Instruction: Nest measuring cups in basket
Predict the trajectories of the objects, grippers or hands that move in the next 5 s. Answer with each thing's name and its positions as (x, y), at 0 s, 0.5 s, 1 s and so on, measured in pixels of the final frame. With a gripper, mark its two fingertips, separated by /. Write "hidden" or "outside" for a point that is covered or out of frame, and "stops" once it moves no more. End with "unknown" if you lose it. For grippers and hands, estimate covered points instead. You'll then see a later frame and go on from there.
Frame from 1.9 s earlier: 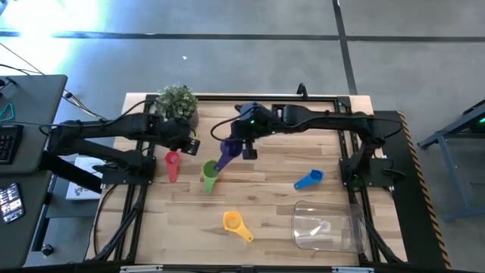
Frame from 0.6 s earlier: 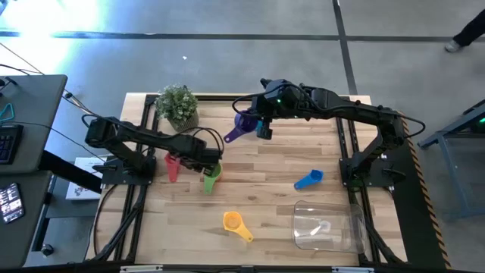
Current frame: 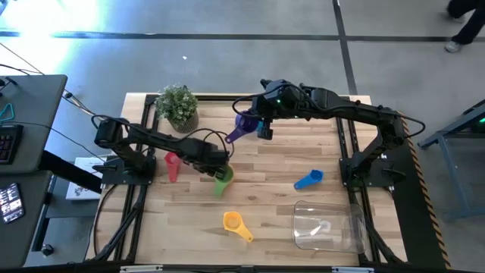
purple measuring cup: (243, 125) (245, 127) (251, 140) (237, 152) (222, 162) (218, 168) (222, 174) (226, 178) stops
robot's left gripper: (209, 169)/(213, 171) (214, 171)/(218, 172) (212, 154)/(215, 156) (207, 134)/(209, 136) (195, 126)/(197, 128) stops
robot's right gripper: (249, 111)/(249, 111) (251, 113)/(251, 113) (258, 126)/(258, 126) (246, 143)/(246, 143) (220, 145)/(220, 145) (223, 155)/(223, 155) (228, 164)/(228, 164) (230, 166)/(230, 166) (231, 168)/(231, 168) (231, 169)/(231, 165) (235, 165)/(236, 160)

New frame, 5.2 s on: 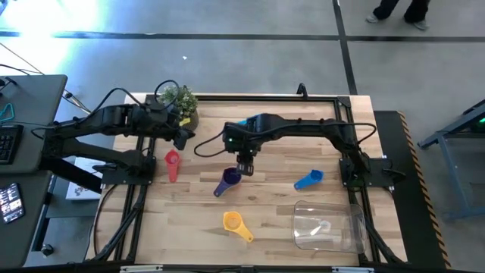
yellow measuring cup: (236, 225) (236, 225) (236, 225) (236, 225) (236, 225) (236, 225) (236, 225) (236, 225) (234, 227) (228, 234) (217, 220)
robot's left gripper: (193, 132)/(195, 134) (196, 154)/(197, 157) (201, 175)/(202, 178) (217, 196)/(217, 202) (222, 207)/(223, 212) (220, 215)/(224, 218) (221, 216)/(226, 218) (222, 217)/(227, 219) (222, 217)/(225, 219) (222, 220)/(222, 221) (215, 205)/(215, 206)
robot's right gripper: (240, 162)/(241, 157) (243, 156)/(246, 150) (259, 151)/(263, 146) (264, 150)/(268, 145) (268, 135)/(272, 130) (268, 131)/(272, 126) stops

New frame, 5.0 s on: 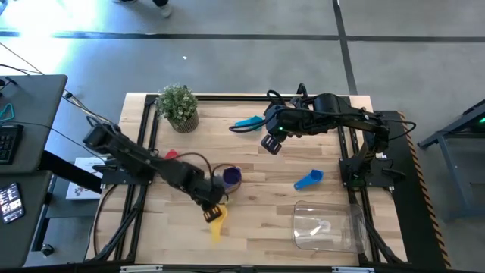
yellow measuring cup: (217, 220) (210, 194) (217, 170) (223, 159) (224, 169) (225, 178) (227, 180) stops
robot's left gripper: (215, 205)/(215, 206) (214, 179)/(214, 180) (222, 153)/(222, 154) (227, 143)/(227, 144) (229, 158)/(229, 158) (230, 168)/(230, 168) (231, 167)/(231, 167) (232, 165)/(232, 167) (226, 159)/(225, 162) (213, 144)/(213, 147) (201, 130)/(202, 133)
robot's right gripper: (269, 128)/(272, 123) (269, 124)/(273, 120) (269, 119)/(274, 115) (271, 114)/(275, 110) (270, 112)/(275, 109) (270, 112)/(275, 109) (270, 112)/(275, 109) (270, 112)/(275, 109) (270, 112)/(275, 109) (273, 103)/(277, 100) (268, 91)/(272, 87)

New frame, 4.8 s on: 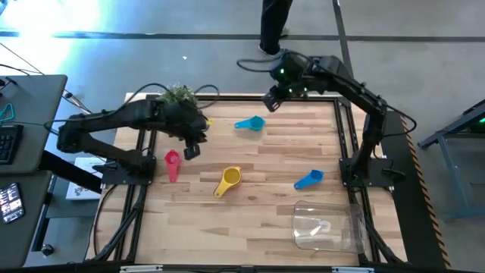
teal measuring cup: (252, 123) (252, 123) (252, 123) (252, 123) (252, 123) (252, 123) (253, 123) (254, 124) (247, 135) (232, 154) (226, 170)
robot's left gripper: (206, 136)/(206, 140) (194, 123)/(195, 126) (189, 120)/(190, 123) (189, 119)/(190, 122) (186, 112)/(187, 115) stops
robot's right gripper: (270, 94)/(274, 91) (263, 91)/(266, 88) (256, 104)/(259, 101) (255, 112)/(257, 109) (256, 115)/(258, 111) (257, 117)/(259, 112) (258, 121)/(261, 116) (262, 119)/(262, 119) (259, 122)/(259, 122) (240, 143)/(240, 143) (231, 159)/(231, 159)

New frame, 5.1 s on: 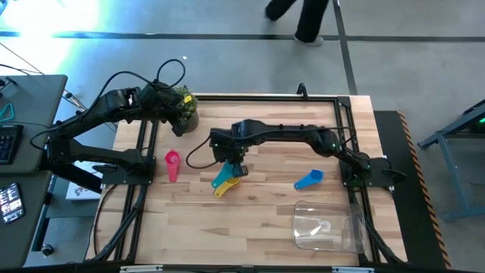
robot's left gripper: (184, 111)/(186, 114) (186, 115)/(188, 117) (186, 115)/(188, 117) (186, 115)/(188, 117) (173, 128)/(176, 130) (166, 145)/(169, 147) (164, 155)/(166, 157) (167, 153)/(170, 154) stops
robot's right gripper: (230, 160)/(230, 160) (229, 164)/(229, 164) (232, 167)/(232, 167) (232, 170)/(231, 166) (232, 166)/(232, 161) (234, 173)/(236, 168) (235, 176)/(236, 171) (239, 173)/(240, 168) (242, 167)/(243, 162) stops

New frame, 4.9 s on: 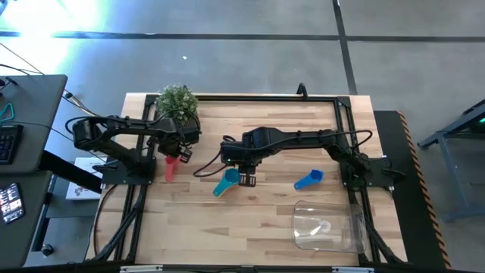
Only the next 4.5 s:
red measuring cup: (171, 164) (175, 164) (178, 165) (186, 166) (197, 166) (211, 165) (223, 169) (225, 175) (226, 177) (227, 179)
robot's left gripper: (168, 154)/(170, 155) (168, 154)/(171, 155) (173, 154)/(173, 154) (183, 155)/(183, 155) (194, 155)/(194, 155) (214, 151)/(214, 151) (226, 156)/(226, 156) (229, 165)/(229, 165) stops
robot's right gripper: (243, 167)/(244, 162) (243, 167)/(244, 161) (243, 166)/(243, 161) (244, 166)/(245, 161) (244, 157)/(247, 152) (253, 125)/(257, 121) (262, 109)/(267, 105) (267, 102)/(272, 98) stops

